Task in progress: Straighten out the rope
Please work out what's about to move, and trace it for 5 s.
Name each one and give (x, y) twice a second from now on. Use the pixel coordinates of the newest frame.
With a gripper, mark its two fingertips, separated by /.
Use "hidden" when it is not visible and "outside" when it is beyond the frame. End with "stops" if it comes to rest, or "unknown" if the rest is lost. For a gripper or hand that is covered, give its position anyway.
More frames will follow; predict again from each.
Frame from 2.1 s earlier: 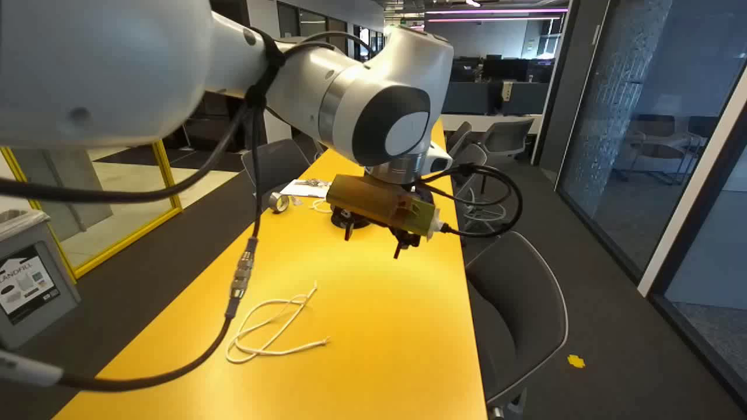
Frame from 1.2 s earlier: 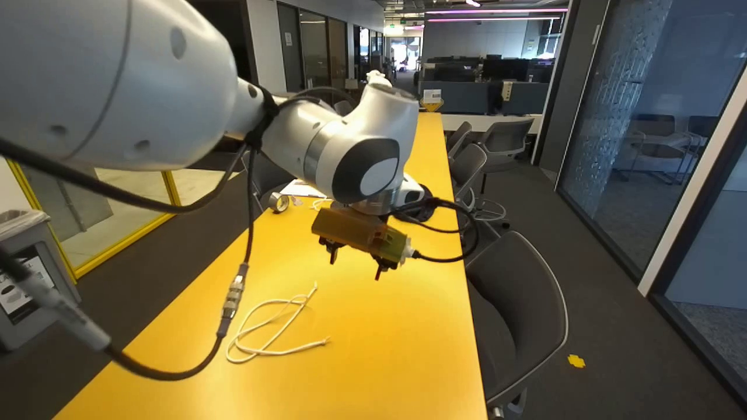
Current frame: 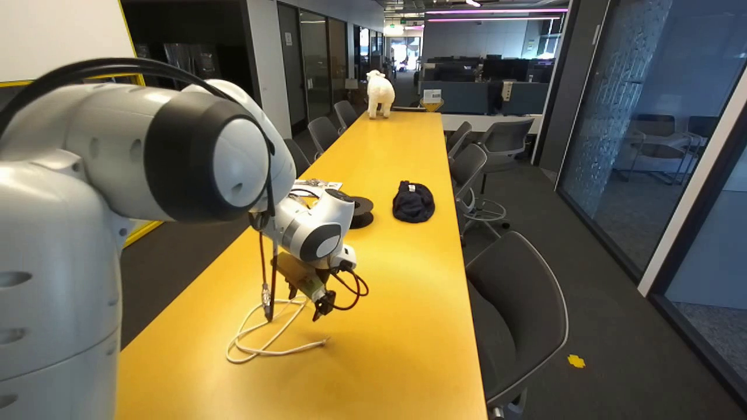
white rope: (273, 328) (273, 328) (273, 328) (273, 328) (272, 328) (271, 328) (266, 327) (264, 325) (260, 325) stops
gripper: (315, 320)/(293, 300) (295, 326)/(274, 307) (307, 322)/(284, 308) (319, 317)/(294, 306) (329, 317)/(306, 307) (312, 316)/(288, 307) (297, 307)/(273, 302) (292, 301)/(268, 298) (269, 305)/(244, 303) (263, 306)/(237, 304) (275, 302)/(248, 301)

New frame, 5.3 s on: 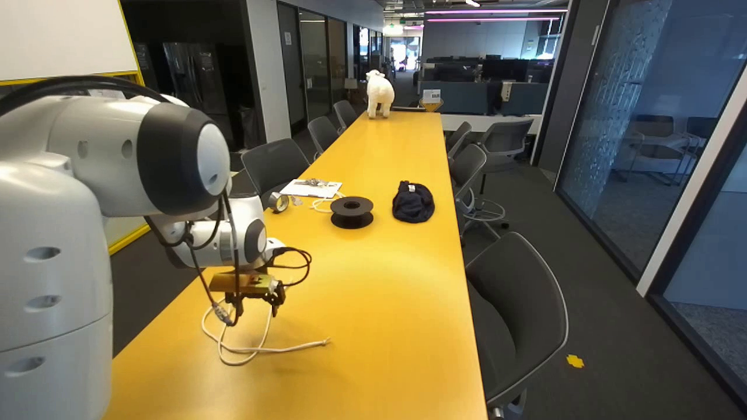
gripper: (274, 314)/(242, 314) (278, 328)/(244, 327) (281, 340)/(247, 336) (279, 347)/(245, 341) (292, 343)/(266, 329) (324, 341)/(302, 326) (316, 353)/(299, 335) (306, 353)/(294, 331) (306, 358)/(295, 335) (304, 353)/(296, 337) (301, 343)/(299, 341)

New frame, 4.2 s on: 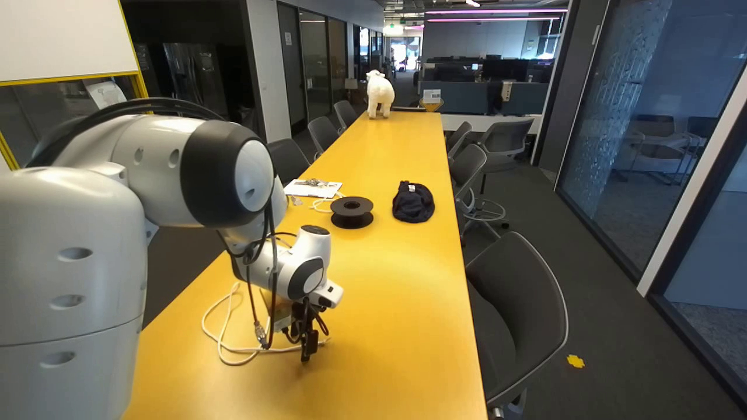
white rope: (257, 325) (256, 325) (256, 324) (254, 322) (252, 313) (259, 298) (268, 282) (277, 268) stops
gripper: (305, 359)/(294, 337) (302, 348)/(297, 338) (300, 342)/(300, 341) (302, 314)/(301, 313) (290, 270)/(290, 270) (283, 243)/(283, 243) (294, 199)/(293, 198) (315, 167)/(315, 166) (335, 193)/(334, 192) (329, 190)/(329, 189) (313, 177)/(313, 176)

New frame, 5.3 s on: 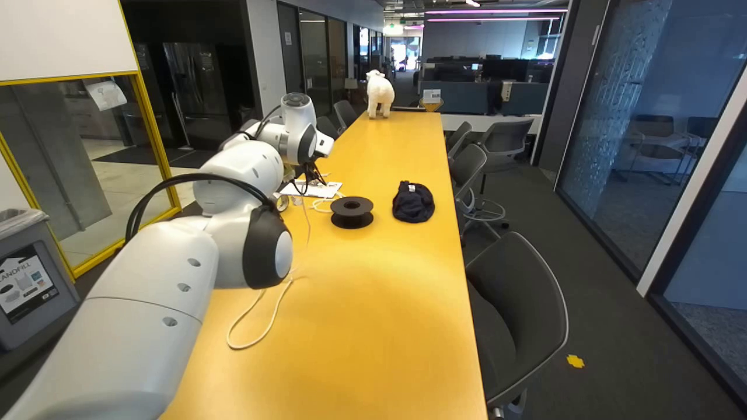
gripper: (311, 181)/(310, 181) (313, 198)/(311, 195) (315, 210)/(306, 198) (297, 225)/(279, 212) (289, 242)/(265, 233) (277, 262)/(251, 261) (275, 266)/(249, 268) (276, 268)/(250, 271) (277, 272)/(261, 274) (283, 264)/(281, 264) (285, 263)/(283, 263)

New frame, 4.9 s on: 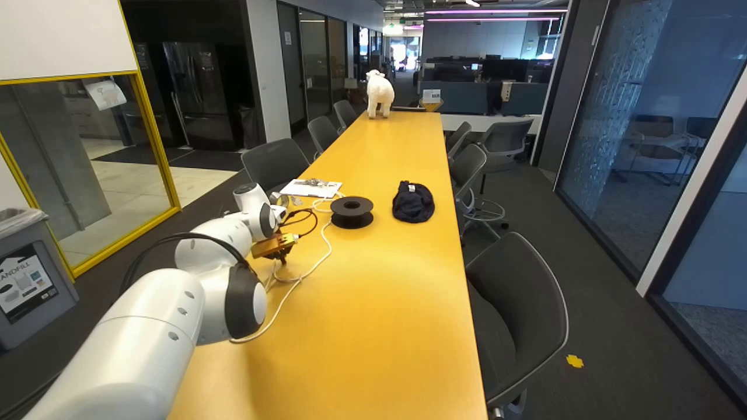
white rope: (279, 280) (278, 282) (278, 282) (278, 282) (278, 282) (278, 282) (278, 281) (282, 278) (288, 272) (292, 269) (295, 266)
gripper: (285, 261)/(284, 262) (285, 267)/(278, 269) (291, 258)/(269, 264) (289, 258)/(263, 262) (285, 264)/(259, 267) (284, 273)/(259, 275) (277, 279)/(266, 280) (278, 272)/(276, 272) (288, 260)/(287, 260) (296, 251)/(295, 251) (300, 249)/(294, 252)

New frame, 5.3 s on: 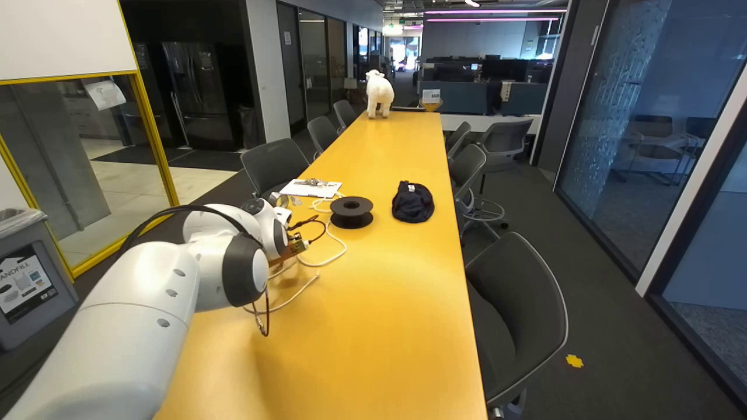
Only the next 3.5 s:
gripper: (297, 251)/(282, 258) (291, 260)/(268, 270) (293, 260)/(268, 269) (321, 260)/(291, 268) (349, 266)/(314, 269) (380, 275)/(337, 274) (381, 280)/(331, 280) (374, 283)/(323, 284)

